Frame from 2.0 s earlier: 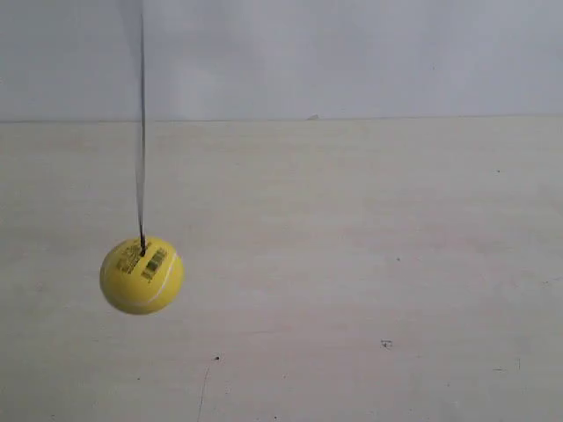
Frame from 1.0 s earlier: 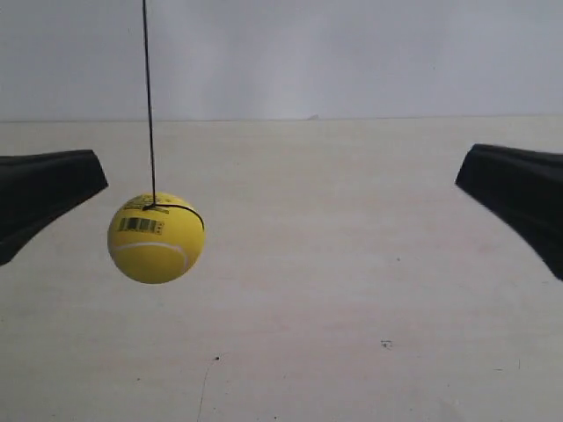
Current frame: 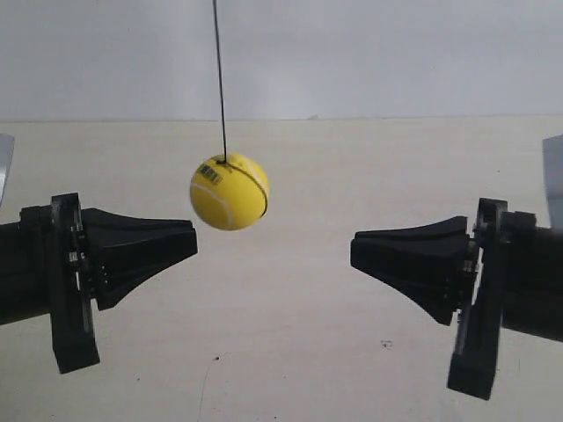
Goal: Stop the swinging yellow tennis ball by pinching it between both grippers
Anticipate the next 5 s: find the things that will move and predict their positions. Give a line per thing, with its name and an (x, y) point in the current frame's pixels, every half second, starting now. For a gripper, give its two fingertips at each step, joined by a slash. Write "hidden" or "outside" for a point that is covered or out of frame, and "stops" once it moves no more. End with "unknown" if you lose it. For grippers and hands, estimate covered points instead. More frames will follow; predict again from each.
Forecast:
yellow tennis ball: (230, 192) (276, 209) (257, 230) (261, 244) (265, 257) (266, 266) (267, 276) (278, 282) (284, 257) (276, 258) (276, 260)
robot's left gripper: (193, 235)/(195, 238) (190, 213)/(192, 216) (191, 213)/(193, 217) (199, 227)/(200, 231) (206, 240)/(208, 244) (207, 241)/(208, 245) (207, 234)/(208, 238) (232, 261)/(233, 267) (232, 261)/(233, 267) (231, 254)/(232, 260) (231, 254)/(232, 260)
robot's right gripper: (352, 248)/(352, 248) (322, 209)/(322, 209) (322, 209)/(322, 209) (316, 233)/(316, 233) (305, 249)/(305, 249) (301, 245)/(301, 245) (301, 245)/(301, 245) (301, 244)/(301, 244) (316, 243)/(316, 243) stops

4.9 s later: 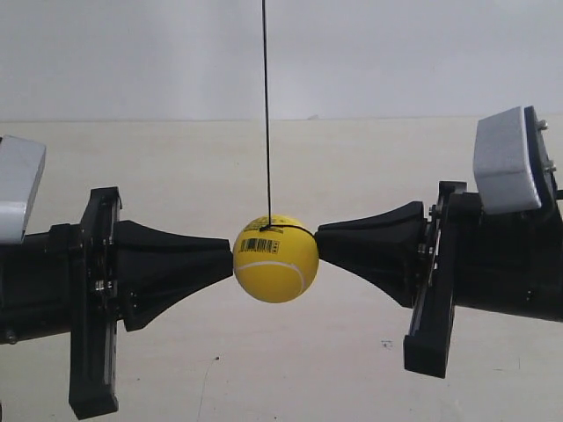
yellow tennis ball: (276, 259) (276, 262) (276, 263) (277, 268) (280, 272) (285, 280) (289, 289) (296, 310) (291, 302) (294, 303) (304, 333)
robot's left gripper: (231, 254)/(232, 260) (232, 258)/(233, 263) (232, 259)/(233, 264) (228, 255)/(229, 260) (211, 235)/(212, 239) (116, 123)/(119, 125) (2, 102)/(6, 102) outside stops
robot's right gripper: (314, 243)/(314, 243) (314, 244)/(314, 244) (314, 244)/(314, 244) (320, 248)/(320, 248) (342, 236)/(342, 236) (454, 161)/(454, 161) outside outside outside stops

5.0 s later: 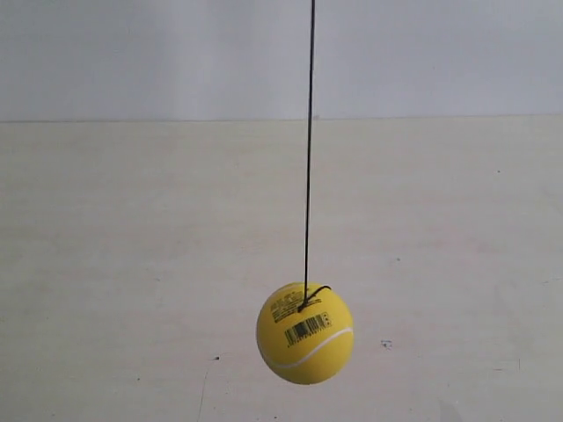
yellow tennis ball: (304, 333) (298, 324) (282, 372) (308, 355) (296, 348) (283, 342) (282, 324) (283, 304) (296, 306) (307, 313) (303, 324)

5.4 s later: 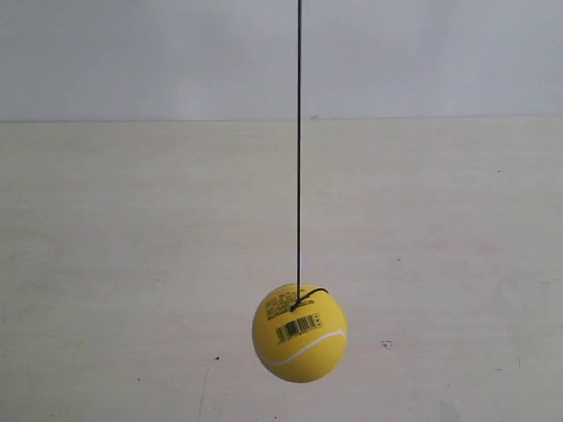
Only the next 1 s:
yellow tennis ball: (299, 332) (294, 338) (289, 343)

